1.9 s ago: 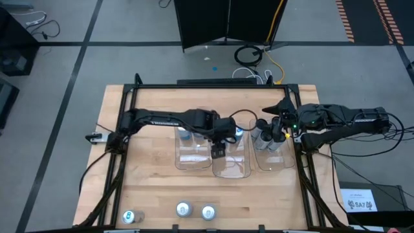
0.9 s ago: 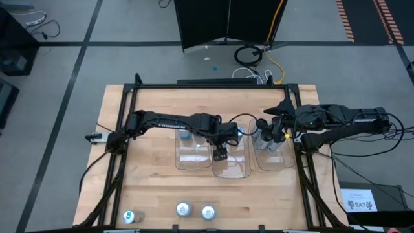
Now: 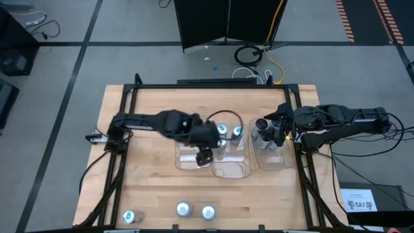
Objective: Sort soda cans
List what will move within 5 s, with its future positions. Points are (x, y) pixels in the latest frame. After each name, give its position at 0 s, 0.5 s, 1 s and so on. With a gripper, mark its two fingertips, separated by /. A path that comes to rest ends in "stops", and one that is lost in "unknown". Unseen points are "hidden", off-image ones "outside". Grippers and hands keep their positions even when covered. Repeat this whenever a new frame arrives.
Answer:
silver soda can: (184, 209) (184, 209) (184, 209) (184, 209) (184, 209) hidden hidden hidden hidden hidden (190, 137)
robot's left gripper: (205, 134)/(211, 150) (181, 137)/(191, 152) (164, 155)/(174, 169) (164, 173)/(175, 184) (177, 195)/(192, 199) (180, 200)/(196, 203) (177, 209)/(192, 214) (177, 211)/(192, 217) (173, 213)/(186, 221) (163, 203)/(177, 209) (170, 147)/(183, 155)
robot's right gripper: (258, 131)/(263, 118) (258, 133)/(263, 120) (258, 132)/(263, 121) (254, 133)/(261, 123) (253, 144)/(257, 130) (257, 152)/(258, 136) (258, 152)/(258, 136) (257, 152)/(258, 135) (258, 152)/(258, 135) (257, 152)/(257, 135) (255, 151)/(254, 134)

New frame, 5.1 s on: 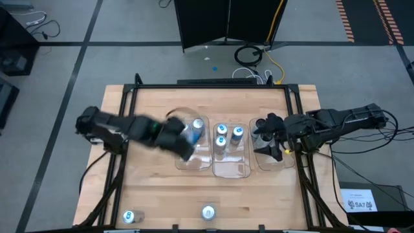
robot's left gripper: (177, 136)/(189, 145) (184, 128)/(192, 139) (180, 137)/(187, 148) (179, 136)/(187, 146) (182, 135)/(191, 145) (178, 134)/(190, 143) (171, 126)/(183, 134) (166, 139)/(175, 153) (183, 149)/(182, 168) (173, 150)/(171, 168) (168, 151)/(165, 169)
robot's right gripper: (254, 151)/(253, 134) (251, 145)/(253, 129) (251, 144)/(253, 128) (251, 144)/(253, 128) (251, 144)/(253, 128) (251, 144)/(253, 128) (250, 144)/(252, 128) (245, 142)/(249, 128) (227, 155)/(227, 139) (210, 182)/(212, 161) (223, 214)/(225, 192)

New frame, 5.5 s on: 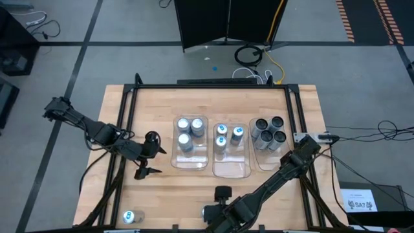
silver soda can: (208, 212) hidden hidden hidden (190, 154) hidden hidden hidden hidden (198, 141) (198, 141)
robot's right gripper: (214, 223)/(215, 202) (207, 224)/(207, 203) (208, 219)/(208, 203) (216, 201)/(217, 186) (192, 160)/(196, 146) (194, 150)/(199, 139) (194, 143)/(199, 132) (193, 144)/(200, 131) (195, 140)/(203, 127) (215, 153)/(222, 137) (241, 164)/(243, 160)

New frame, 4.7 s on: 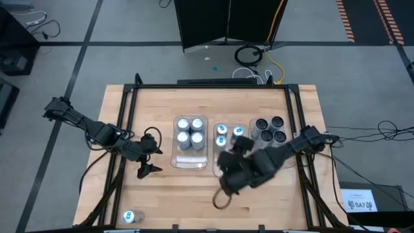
robot's left gripper: (163, 154)/(162, 170) (165, 150)/(166, 166) (166, 148)/(167, 164) (166, 144)/(169, 160) (166, 142)/(170, 158) (166, 143)/(169, 159) (161, 139)/(164, 155) (142, 153)/(151, 166) (127, 180)/(142, 187) (124, 197)/(140, 205) (124, 208)/(139, 218)
robot's right gripper: (223, 165)/(230, 148) (243, 165)/(243, 164) (263, 147)/(263, 147) (268, 137)/(268, 137) (265, 133)/(265, 133) (263, 141)/(263, 141) stops

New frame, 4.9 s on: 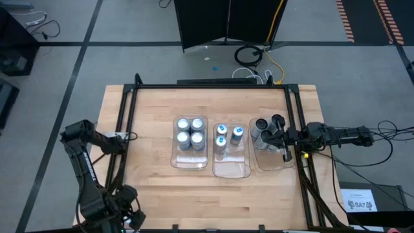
slim blue and silver can: (133, 217) hidden hidden (164, 181) (213, 138) (237, 138) (238, 142) stops
robot's left gripper: (123, 208)/(139, 217) (124, 212)/(139, 221) (126, 213)/(136, 219) (153, 171)/(160, 177) (202, 131)/(205, 140) (229, 132)/(231, 142) (232, 141)/(234, 151) (229, 138)/(232, 148) (229, 137)/(232, 148) (229, 137)/(232, 147) (234, 137)/(237, 147)

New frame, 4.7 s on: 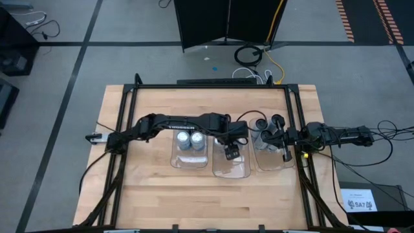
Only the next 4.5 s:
robot's left gripper: (230, 137)/(234, 147) (234, 137)/(238, 147) (233, 137)/(237, 147) (232, 134)/(238, 148) (230, 134)/(236, 148) (225, 125)/(227, 141) (216, 126)/(218, 142) (181, 126)/(185, 140) (168, 130)/(169, 145) (160, 124)/(160, 139)

